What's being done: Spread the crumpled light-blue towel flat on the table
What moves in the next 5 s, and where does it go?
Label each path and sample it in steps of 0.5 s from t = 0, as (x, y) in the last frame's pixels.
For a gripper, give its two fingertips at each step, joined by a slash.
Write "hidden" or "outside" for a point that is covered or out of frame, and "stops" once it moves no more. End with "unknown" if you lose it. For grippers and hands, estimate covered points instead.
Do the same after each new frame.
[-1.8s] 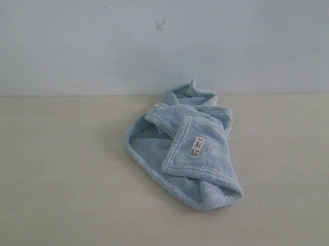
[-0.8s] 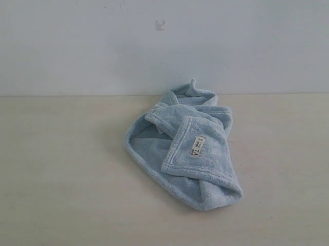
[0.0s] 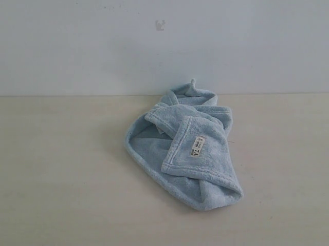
light-blue towel: (185, 150) (185, 150) (185, 150) (185, 150) (185, 150) (185, 150) (185, 150) (185, 150) (184, 152) (185, 147) (193, 139)
robot's right gripper: outside outside outside (239, 153)/(239, 153) (223, 121)/(223, 121) (211, 131)/(211, 131) (198, 167)/(209, 159) (186, 170)/(196, 161) (179, 184)/(188, 175) (180, 187)/(185, 182) (198, 133)/(199, 132)

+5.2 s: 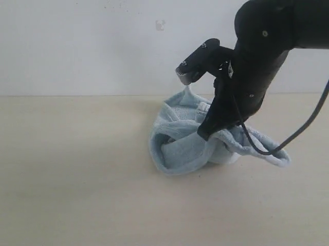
light-blue towel: (206, 137) (212, 177) (218, 167) (216, 162) (217, 161) (222, 165) (224, 167) (225, 166) (228, 165) (231, 164) (232, 164)
robot's left gripper: outside outside outside outside (10, 147)/(13, 147) (85, 134)/(87, 135) (93, 126)/(95, 127) (94, 125)/(95, 126) (94, 125)/(96, 125) (93, 127)/(95, 128) (94, 124)/(96, 125)
robot's right gripper: (225, 124)/(226, 123) (254, 214)/(254, 213) (275, 173)/(275, 172) (262, 151)/(263, 150) (274, 163)/(275, 162) (267, 171)/(293, 147) (198, 146)/(219, 131) (179, 165)/(197, 150) (251, 135)/(252, 135) (320, 143)/(321, 143) outside

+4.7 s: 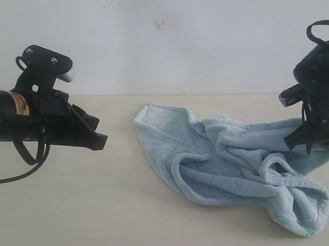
light-blue towel: (232, 164) (232, 165) (231, 165) (230, 166) (230, 168) (196, 176) (169, 180) (165, 180) (164, 180) (167, 185) (172, 194)
robot's left gripper: (94, 125)/(96, 126) (94, 124)/(96, 125) (118, 127)/(120, 127) (163, 148)/(177, 162) (168, 167)/(170, 168) (75, 169)/(77, 171) (29, 194)/(30, 196) (26, 187)/(28, 189) (25, 183)/(27, 185) (25, 183)/(27, 185) (16, 218)/(17, 220)
robot's right gripper: outside (324, 164)/outside (284, 134)/(306, 136) (234, 150)/(253, 152) (234, 150)/(253, 151) (235, 151)/(253, 151) (239, 173)/(258, 172) (204, 163)/(219, 157) (209, 174)/(222, 165) (271, 184)/(271, 184) outside

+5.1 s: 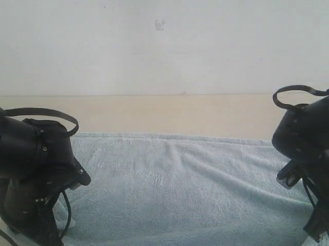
robot's left gripper: (18, 224)/(19, 226) (22, 223)/(23, 225) (13, 210)/(34, 240) (39, 199)/(67, 231) (88, 232)/outside (32, 211)/(35, 215) (62, 226)/(65, 230) (49, 219)/(62, 244) (41, 224)/outside (34, 235)/(35, 237) (34, 237)/(35, 240)
robot's right gripper: outside outside (322, 219)/outside (284, 207)/(313, 195) (288, 193)/(293, 190) outside (314, 231)/outside (310, 225)/outside (328, 227)/outside outside (323, 223)/outside

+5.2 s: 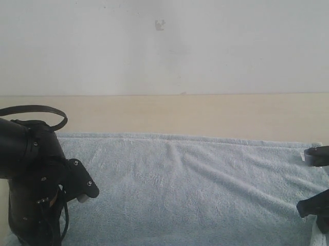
light-blue towel: (173, 198) (173, 197) (174, 192) (174, 187) (175, 175) (174, 150) (171, 166) (170, 191) (170, 198) (169, 197) (171, 183)
robot's left gripper: (34, 239)/(35, 242) (32, 222)/(34, 224) (10, 150)/(13, 151) outside outside outside (18, 96)/(21, 97) (7, 156)/(10, 158) outside outside outside
robot's right gripper: (320, 229)/outside outside outside outside outside outside outside outside outside outside (321, 147)/(321, 147)

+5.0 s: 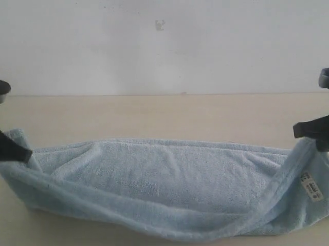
light-blue towel: (171, 183) (157, 10) (170, 96) (160, 31) (168, 113) (169, 153) (169, 161) (169, 164) stops
robot's left gripper: outside outside outside outside (26, 91)/(28, 91) (22, 138)/(24, 138) outside/(16, 165) (4, 186)/(13, 187) (112, 153)/(113, 152) (109, 155)/(110, 155) (52, 184)/(53, 184)
robot's right gripper: (321, 147)/(321, 147) outside outside outside (316, 108)/(317, 108) (324, 152)/(326, 152) outside (319, 178)/outside (285, 180)/(285, 180) (286, 168)/(286, 168) (287, 168)/(287, 168)

